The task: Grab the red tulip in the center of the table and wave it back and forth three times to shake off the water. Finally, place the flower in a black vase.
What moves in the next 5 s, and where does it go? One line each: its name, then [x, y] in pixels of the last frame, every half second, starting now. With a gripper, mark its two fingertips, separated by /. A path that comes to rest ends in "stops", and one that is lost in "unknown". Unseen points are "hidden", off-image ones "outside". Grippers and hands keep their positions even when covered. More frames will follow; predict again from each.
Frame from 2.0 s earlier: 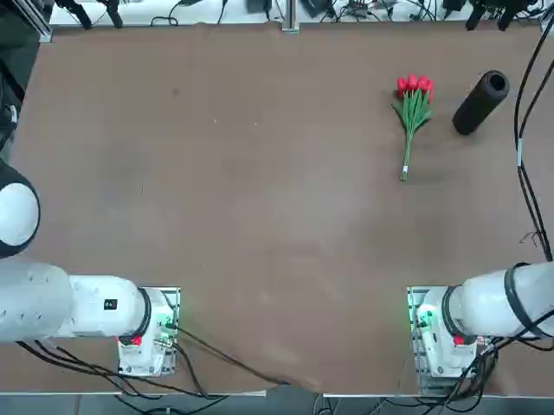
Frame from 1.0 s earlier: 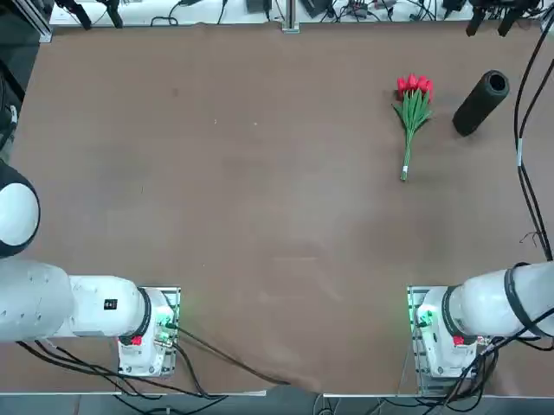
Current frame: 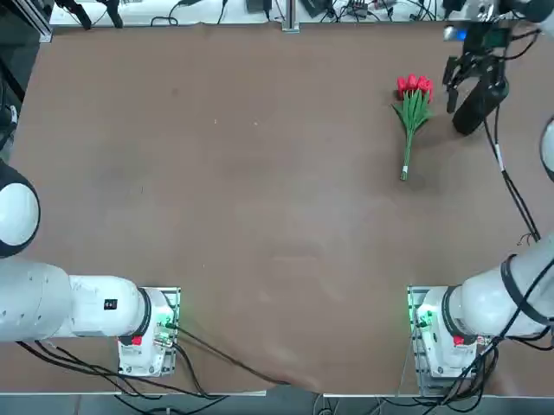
red tulip bouquet: [412, 119] [412, 119] [412, 119] [412, 119] [412, 119] [412, 119] [412, 119] [412, 118] [414, 109] [424, 75] hidden
right gripper: [450, 112]/[480, 113] [420, 115]/[444, 123] [408, 121]/[429, 129] [404, 128]/[424, 135] [404, 131]/[420, 137] [405, 132]/[418, 137] [406, 133]/[416, 136] [407, 133]/[415, 135] [410, 124]/[416, 127] [417, 93]/[424, 96] outside

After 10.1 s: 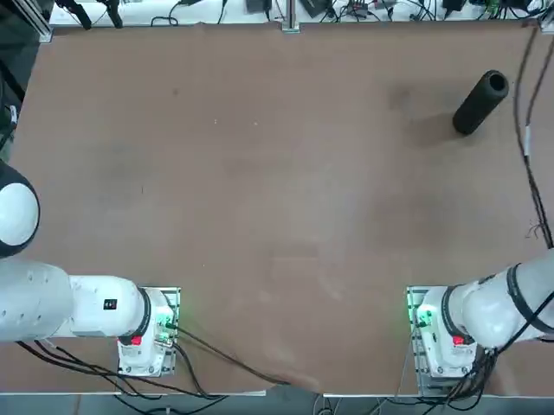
red tulip bouquet: hidden hidden hidden hidden hidden hidden hidden hidden [536, 20] [537, 25] [528, 35]
right gripper: outside outside outside outside outside outside outside outside [526, 25]/[533, 28] [527, 31]/[535, 34] [517, 42]/[525, 46]

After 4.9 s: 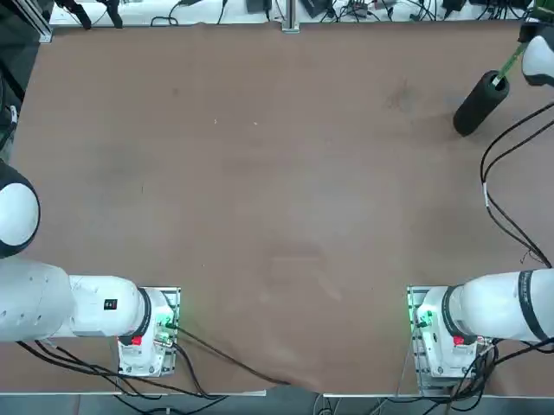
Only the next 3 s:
red tulip bouquet: [532, 31] [519, 44] [510, 56] [506, 68] stops
right gripper: [520, 39]/[528, 42] [508, 49]/[518, 53] [501, 48]/[518, 57] [507, 44]/[529, 63] [507, 43]/[534, 66] [483, 36]/[512, 48] [459, 29]/[489, 30]

